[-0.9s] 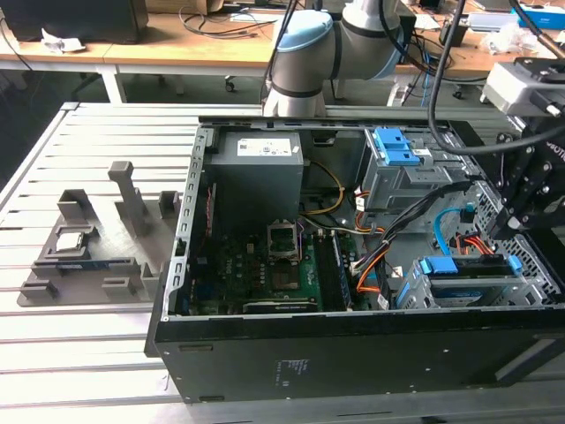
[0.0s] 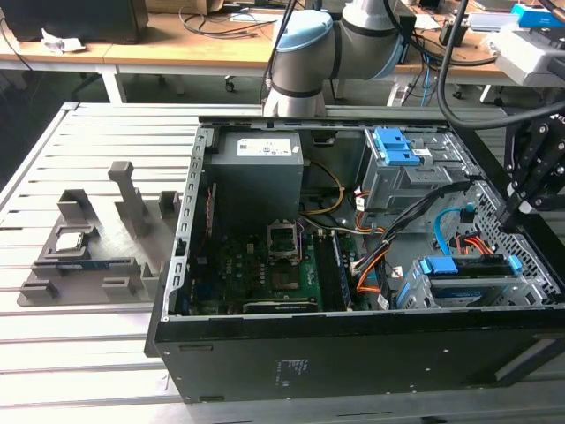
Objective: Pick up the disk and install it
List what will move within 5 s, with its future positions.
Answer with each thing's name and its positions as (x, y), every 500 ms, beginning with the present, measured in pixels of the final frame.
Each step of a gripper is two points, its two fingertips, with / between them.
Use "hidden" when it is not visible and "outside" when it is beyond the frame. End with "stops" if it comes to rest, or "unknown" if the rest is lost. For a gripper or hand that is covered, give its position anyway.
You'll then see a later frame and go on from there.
blue SATA cable with black connector: (448, 224) (448, 224) (448, 224) (448, 224) (448, 224) (448, 224) (447, 223) (448, 227) (453, 236) stops
gripper: (512, 213)/(513, 214) (512, 213)/(513, 214) (506, 205)/(519, 222) (494, 195)/(507, 211) (466, 197)/(477, 213) (462, 201)/(473, 218) (466, 208)/(469, 212) (466, 209)/(469, 213) (481, 232)/(484, 237) (482, 239)/(485, 244) (480, 246)/(483, 250)

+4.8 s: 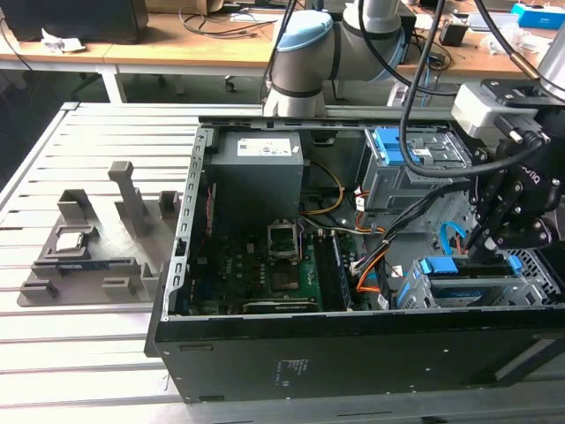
gripper: (481, 242)/(484, 247) (480, 246)/(483, 250) (479, 243)/(481, 248) (479, 244)/(482, 249) (480, 245)/(482, 249) (480, 245)/(483, 250) (479, 248)/(482, 253) (479, 249)/(482, 254) (478, 247)/(483, 257) (483, 238)/(489, 248) (493, 233)/(493, 234)

